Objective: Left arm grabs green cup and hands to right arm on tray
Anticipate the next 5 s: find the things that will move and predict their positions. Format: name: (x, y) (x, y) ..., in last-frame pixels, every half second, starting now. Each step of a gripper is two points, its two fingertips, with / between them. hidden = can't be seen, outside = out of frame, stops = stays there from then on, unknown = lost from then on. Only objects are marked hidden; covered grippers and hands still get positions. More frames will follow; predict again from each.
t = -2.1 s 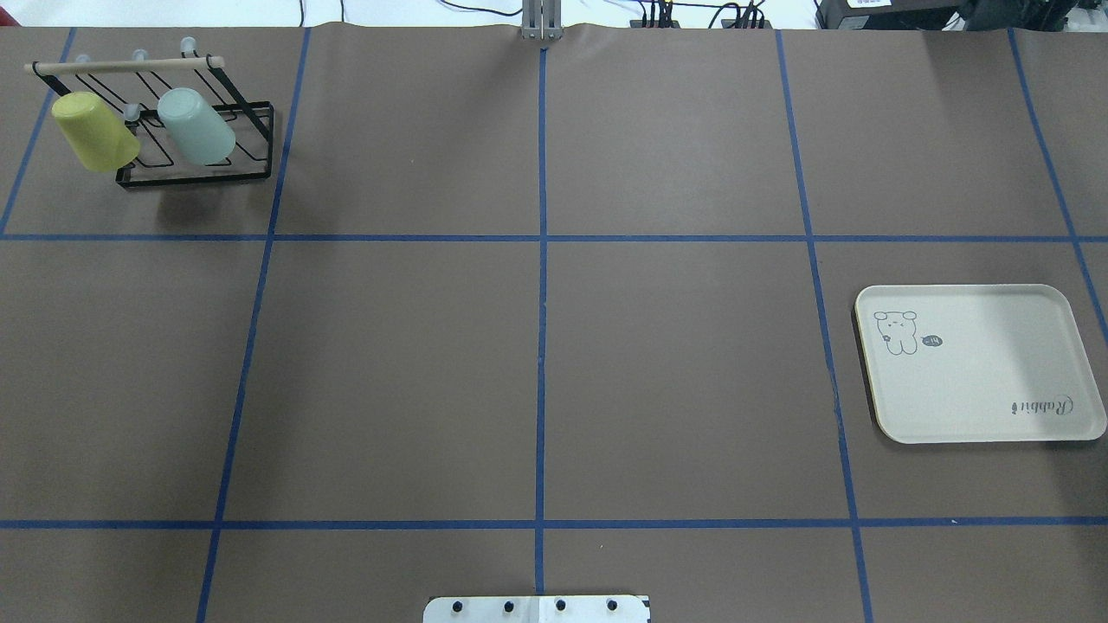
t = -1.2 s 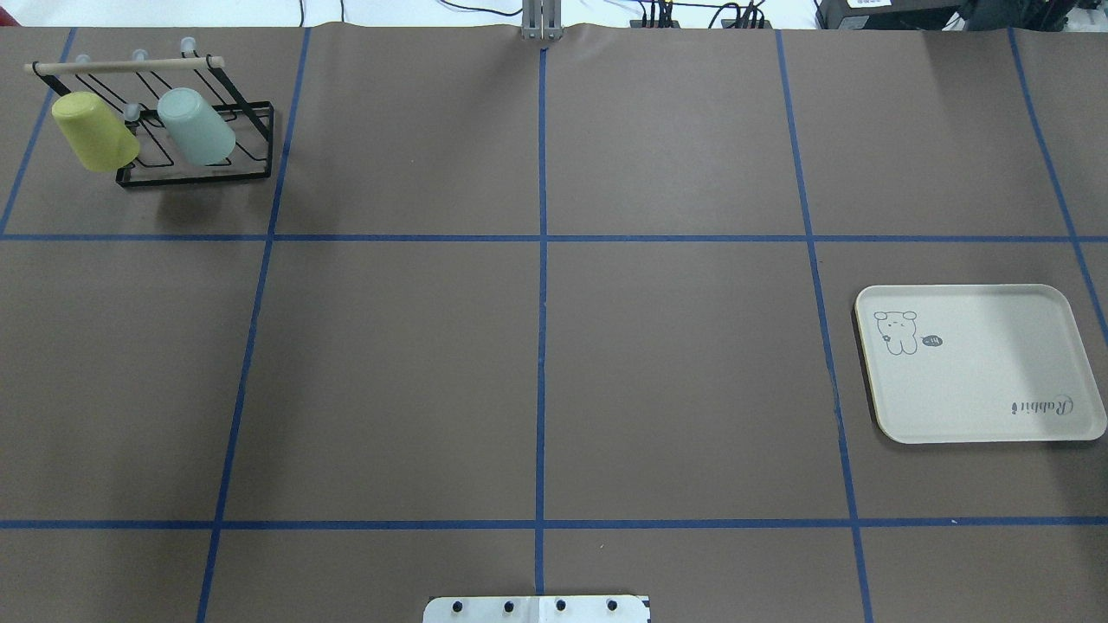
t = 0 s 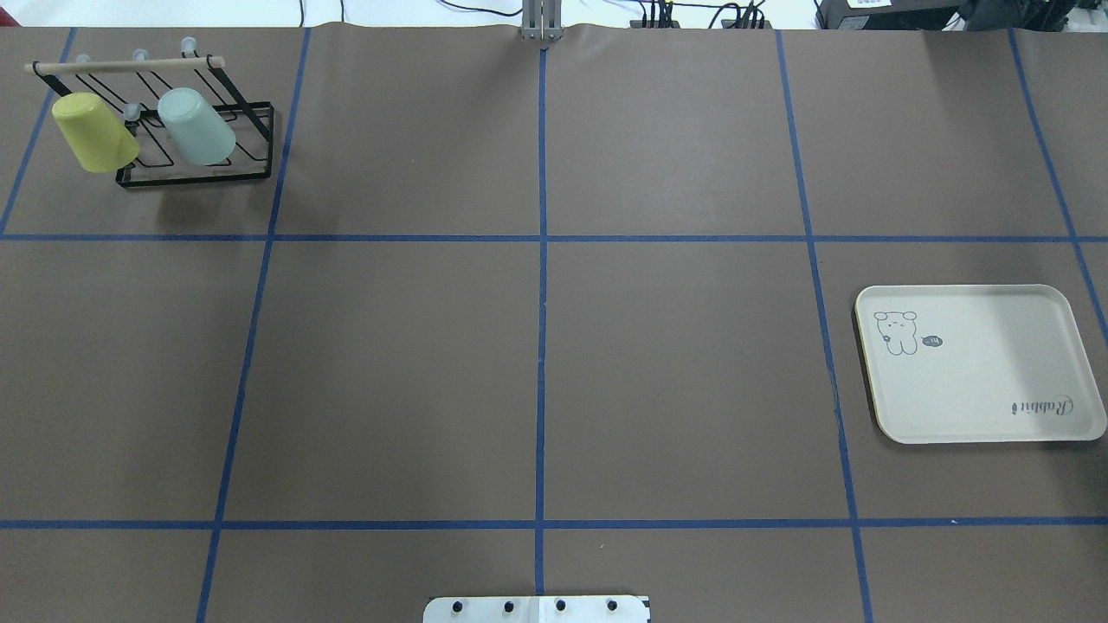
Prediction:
robot's left gripper: outside (4, 24)/(65, 48) (112, 24)/(175, 43) (137, 50)/(201, 72) (151, 79)/(213, 102) (163, 98)/(223, 121) (157, 98)/(217, 122) (155, 97)/(216, 120) (156, 97)/(216, 121) (166, 106)/(220, 128) (176, 114)/(219, 132)

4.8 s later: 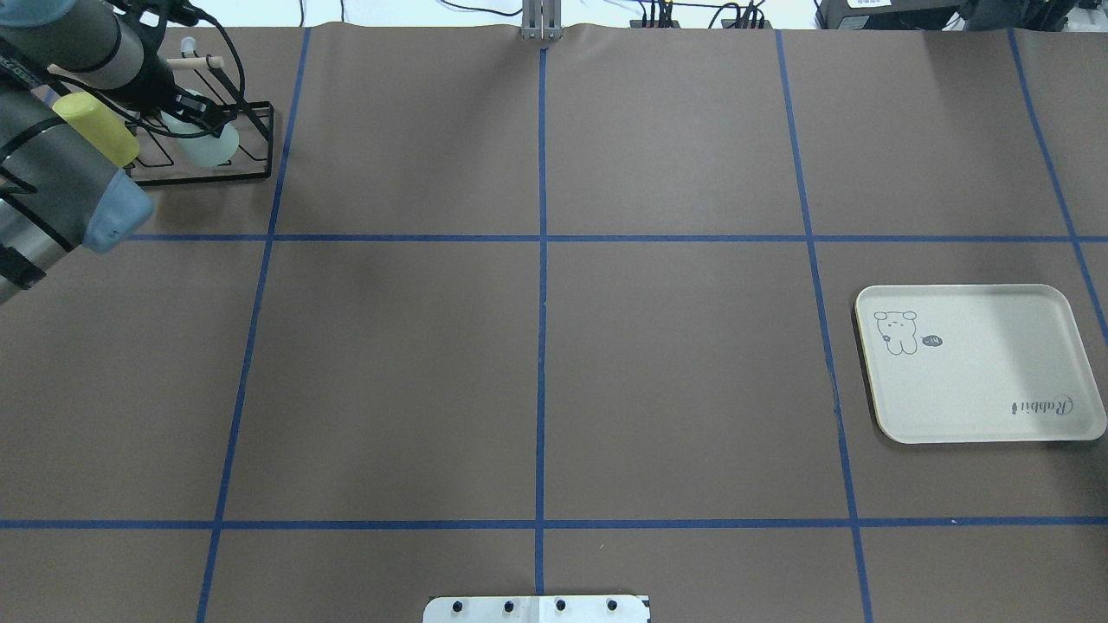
pale green cup: (201, 128) (199, 125) (178, 94) (161, 73) (201, 76) (304, 106) (429, 155) (497, 171) (538, 172) (581, 198) (611, 210)
robot's left gripper: (175, 113)/(220, 131) (174, 107)/(216, 127) (156, 75)/(199, 96) (115, 53)/(160, 72) (157, 55)/(204, 61) (283, 105)/(325, 97) (409, 161)/(448, 143) (469, 184)/(502, 157) (503, 182)/(533, 148) (546, 213)/(577, 179) (576, 227)/(608, 191)
robot's right gripper: outside outside outside outside outside (1086, 166)/outside (1035, 168)/(1070, 186) (1005, 149)/(1027, 177) (988, 146)/(994, 179) (932, 154)/(913, 192) (872, 192)/(825, 229)

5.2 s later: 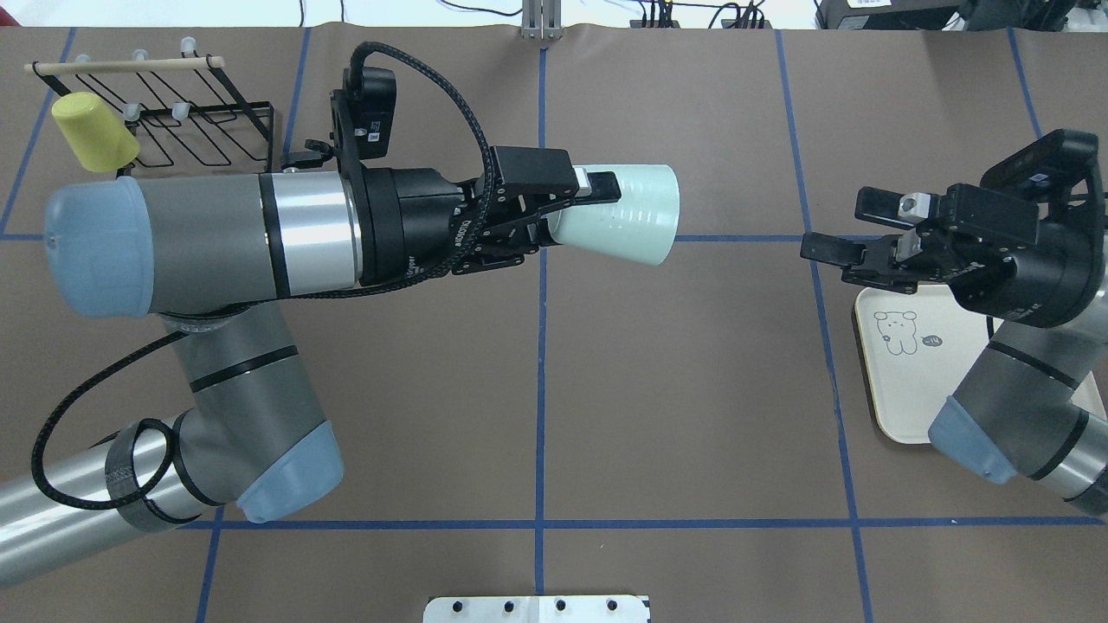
pale green cup: (618, 211) (630, 233) (642, 271) (649, 283) (654, 284) (654, 284) (653, 281) stops
robot's left gripper: (580, 228)/(612, 192) (591, 249)/(624, 214) (603, 287)/(638, 254) (608, 294)/(644, 261) (612, 293)/(648, 259) (610, 290)/(646, 256) (610, 288)/(645, 254) (610, 286)/(646, 251) stops
robot's right gripper: (853, 203)/(803, 241) (805, 218)/(754, 256) (746, 180)/(705, 227) (739, 172)/(699, 221) (741, 183)/(701, 231) (770, 208)/(727, 252) (814, 245)/(770, 285) (813, 246)/(767, 295) (765, 237)/(728, 290) (744, 238)/(711, 291) (727, 221)/(696, 273)

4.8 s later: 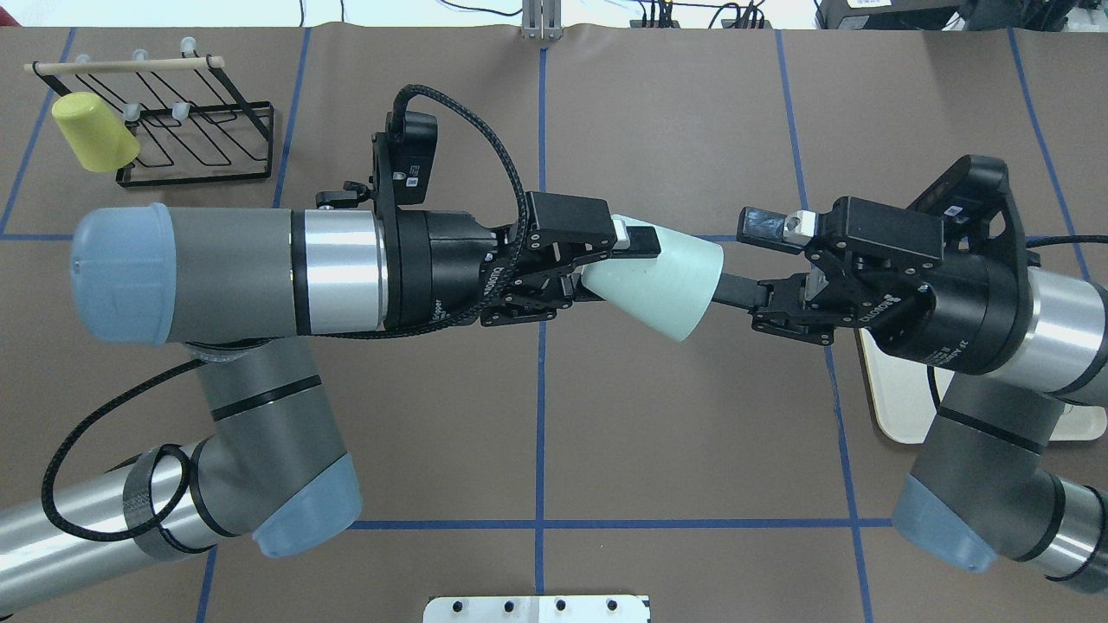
pale green cup: (658, 275) (661, 278) (663, 280) (666, 269) (673, 270) (699, 228) (777, 178) (871, 179) (964, 220) (1051, 267) (1032, 298)
robot's left gripper: (615, 284)/(651, 246) (618, 286)/(653, 247) (619, 288)/(654, 248) (615, 289)/(653, 246) (580, 259)/(626, 206) (534, 233)/(578, 182) (487, 222)/(545, 191) (389, 203)/(458, 198) (272, 180)/(341, 198) (78, 152)/(150, 175) outside
robot's right gripper: (736, 227)/(703, 281) (719, 218)/(691, 267) (697, 223)/(682, 254) (685, 239)/(683, 244) (693, 242)/(692, 244) (706, 205)/(706, 207) (784, 144)/(785, 146) (867, 150)/(868, 152) (949, 210)/(952, 211) (1023, 255)/(1025, 255) (1039, 281)/(1041, 281)

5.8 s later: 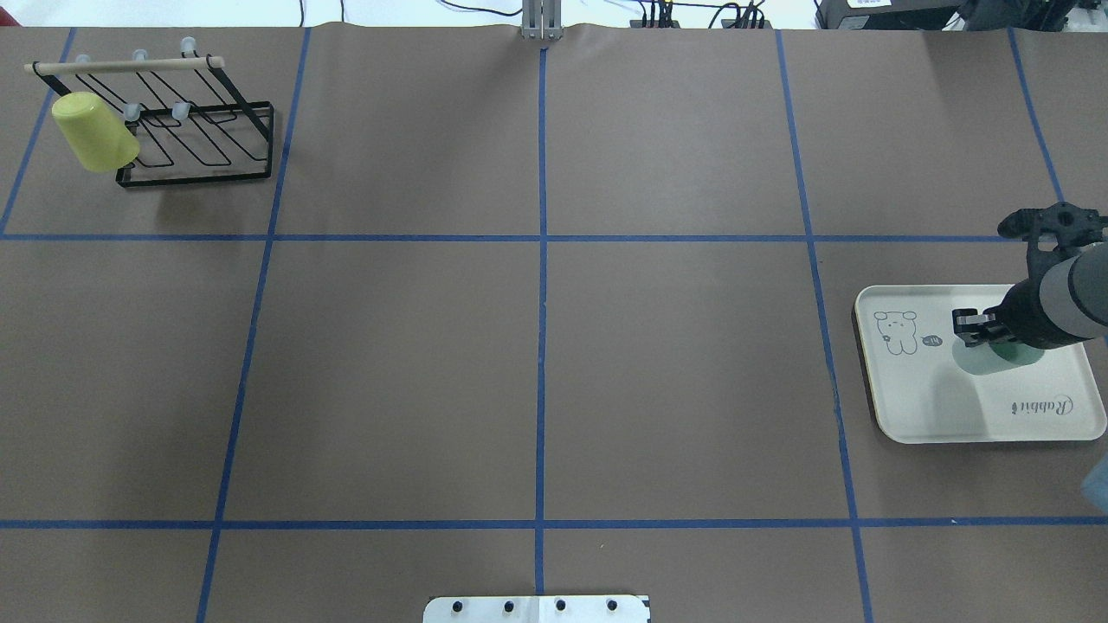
robot's right gripper: (963, 342)/(966, 342) (938, 341)/(972, 341) (959, 300)/(1031, 298) (1069, 262)/outside outside outside stops

